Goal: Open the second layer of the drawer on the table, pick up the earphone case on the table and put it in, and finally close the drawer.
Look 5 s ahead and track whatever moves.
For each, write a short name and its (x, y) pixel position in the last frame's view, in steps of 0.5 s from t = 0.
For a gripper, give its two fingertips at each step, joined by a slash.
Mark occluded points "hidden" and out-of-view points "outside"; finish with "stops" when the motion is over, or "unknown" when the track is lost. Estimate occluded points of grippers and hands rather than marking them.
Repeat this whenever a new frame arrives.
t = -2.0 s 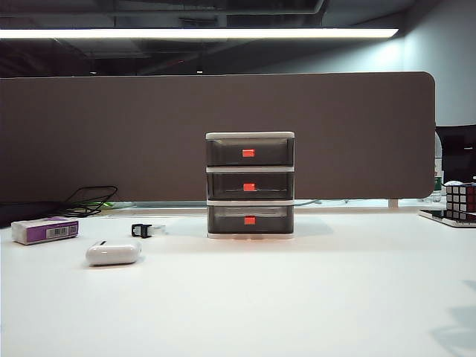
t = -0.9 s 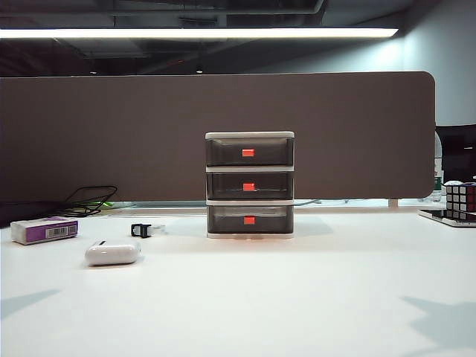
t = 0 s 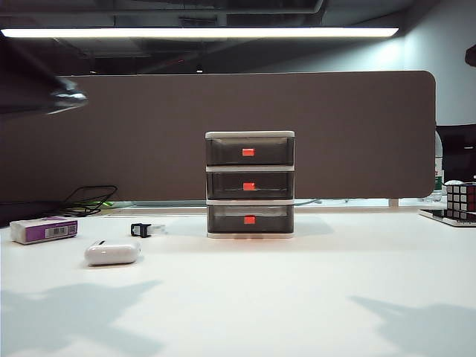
robot's left gripper: (86, 97)/(87, 96) (198, 107)/(204, 102) (217, 163)/(228, 158) (243, 176)/(273, 165) (229, 189)/(260, 183) (223, 211)/(255, 206) (239, 194)/(270, 187) (234, 197)/(263, 191) (240, 185)/(269, 179) (245, 184)/(263, 180) (248, 186)/(258, 184)
robot's right gripper: (468, 60)/(468, 60) (407, 17)/(407, 17) (301, 69)/(301, 69) (263, 78)/(263, 78) (255, 105)/(255, 105) (255, 107)/(255, 107) (256, 136)/(256, 136) (266, 140)/(266, 140) stops

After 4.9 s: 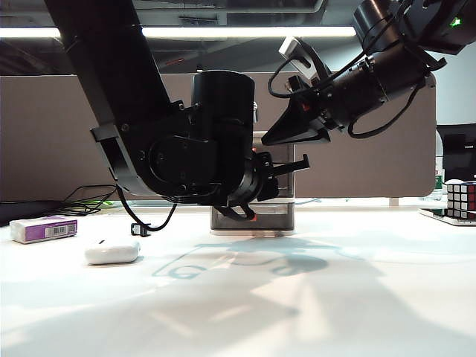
translucent second drawer with red handle: (252, 184) (252, 184) (253, 184) (254, 184) (254, 184) (255, 184) (254, 185) (260, 186) stops
robot's left gripper: (248, 186)/(258, 184) (251, 185)/(255, 184) (251, 186)/(253, 186) (251, 186)/(253, 186) (252, 187)/(254, 187) (259, 190)/(261, 190) (252, 192)/(255, 191) (268, 198)/(270, 198) (252, 217)/(254, 217) (177, 209)/(199, 209) (92, 187)/(113, 182)
robot's right gripper: (266, 140)/(266, 140) (266, 140)/(266, 140) (265, 136)/(265, 136) (261, 147)/(261, 147) (256, 140)/(256, 140) (256, 146)/(256, 146) stops

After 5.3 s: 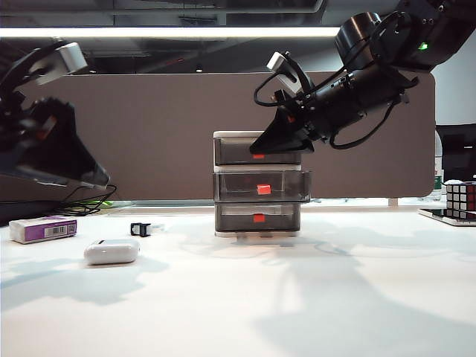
white earphone case: (112, 252) (112, 252) (112, 252) (112, 252) (112, 252) (112, 252) (112, 252) (112, 251) (110, 223) (155, 144) (212, 120)
robot's left gripper: (69, 182)/(102, 187) (98, 232)/(114, 244) (91, 217)/(96, 231) (108, 233)/(108, 242) (115, 249)/(113, 259) (129, 251)/(127, 266) (125, 253)/(124, 268) (121, 257)/(121, 266) (113, 247)/(113, 256) (168, 142)/(172, 148) (216, 108)/(222, 112)
robot's right gripper: (253, 149)/(253, 149) (251, 153)/(251, 153) (250, 155)/(250, 155) (251, 157)/(251, 157) (251, 158)/(251, 158) (251, 158)/(251, 158) (251, 158)/(251, 158) (251, 158)/(251, 158) (251, 158)/(251, 158) (251, 158)/(251, 158) (253, 104)/(253, 104)

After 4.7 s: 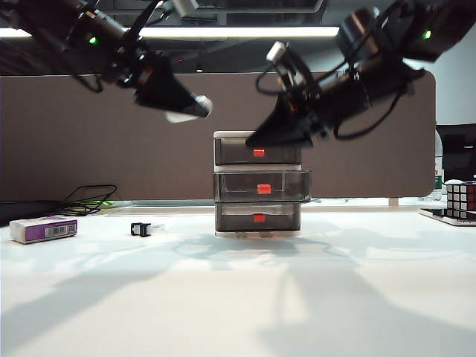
white earphone case: (189, 109) (227, 127) (246, 139) (247, 163) (246, 187) (247, 191) (247, 191) (246, 191) (246, 190) stops
robot's left gripper: (200, 106)/(205, 111) (240, 125)/(247, 129) (258, 138)/(267, 143) (254, 141)/(267, 147) (251, 144)/(265, 151) (245, 122)/(246, 122) (261, 167)/(261, 167) (263, 189)/(264, 190) (257, 171)/(258, 171) (248, 176)/(249, 177) (244, 169)/(244, 170)
robot's right gripper: (249, 142)/(249, 142) (265, 106)/(265, 106) (267, 108)/(267, 108) (267, 108)/(267, 108) (266, 107)/(266, 107) (257, 66)/(257, 66) (248, 92)/(248, 92) (250, 122)/(250, 122) (251, 126)/(251, 126) (255, 129)/(255, 129) (256, 133)/(256, 133)

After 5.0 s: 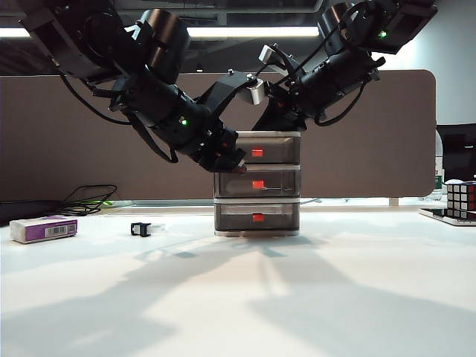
robot's left gripper: (243, 169)/(244, 170) (243, 183)/(244, 184) (243, 175)/(244, 176) (182, 84)/(183, 85) (67, 41)/(68, 41) outside outside outside outside outside outside
robot's right gripper: (256, 133)/(256, 133) (256, 133)/(256, 133) (251, 131)/(251, 131) (281, 56)/(281, 56) (360, 48)/(360, 48) (419, 109)/(419, 109) (466, 164)/(466, 164) outside outside outside outside

